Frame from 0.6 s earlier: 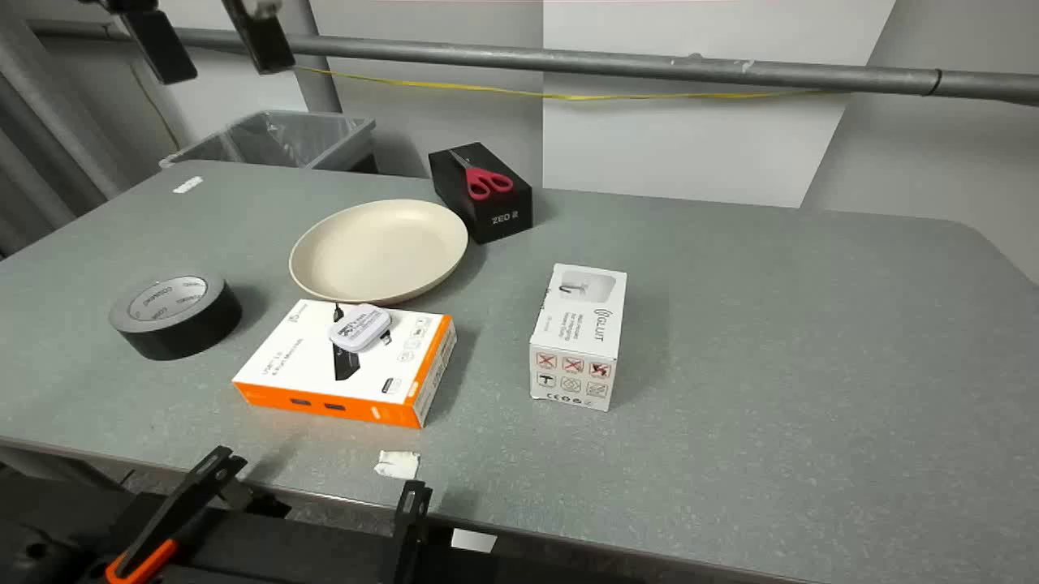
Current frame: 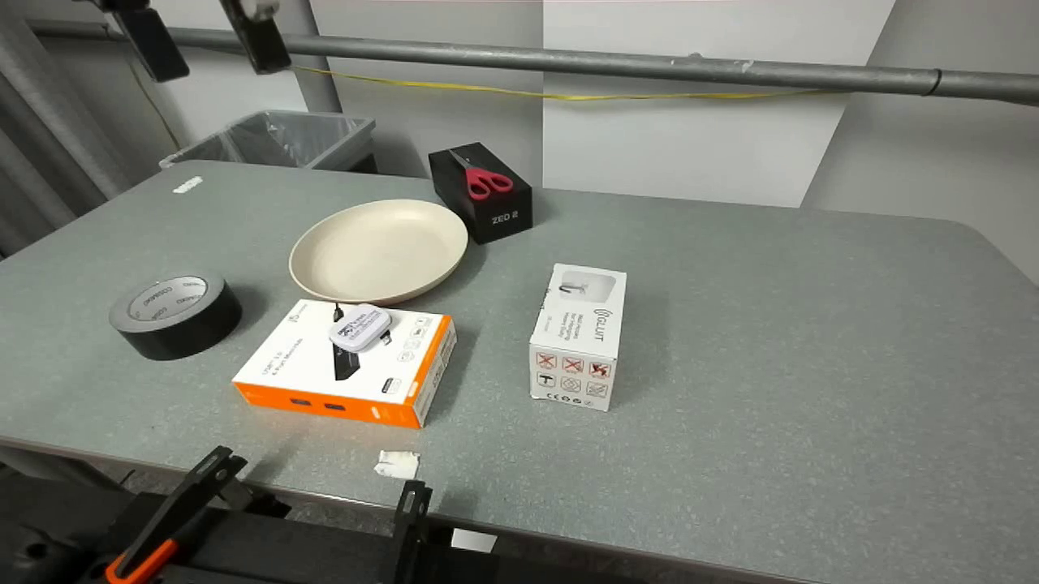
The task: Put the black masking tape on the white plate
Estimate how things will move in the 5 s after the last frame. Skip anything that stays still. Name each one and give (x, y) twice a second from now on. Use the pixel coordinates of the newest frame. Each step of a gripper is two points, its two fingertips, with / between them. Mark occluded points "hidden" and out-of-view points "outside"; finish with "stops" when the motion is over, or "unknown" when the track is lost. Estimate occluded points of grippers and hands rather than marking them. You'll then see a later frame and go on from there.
black tape roll: (175, 316) (175, 316) (175, 316) (175, 316) (175, 316) (175, 316) (180, 308) (211, 256) (325, 225) (369, 257) (377, 251)
black robot gripper: (175, 76)/(271, 70) (131, 128)/(234, 124) (97, 178)/(204, 177) (130, 226)/(226, 225) (159, 271)/(244, 269) (165, 295)/(237, 286) (204, 293)/(235, 291) (235, 242)/(258, 245) (346, 214)/(367, 221) (385, 249)/(403, 259) (391, 244)/(411, 254)

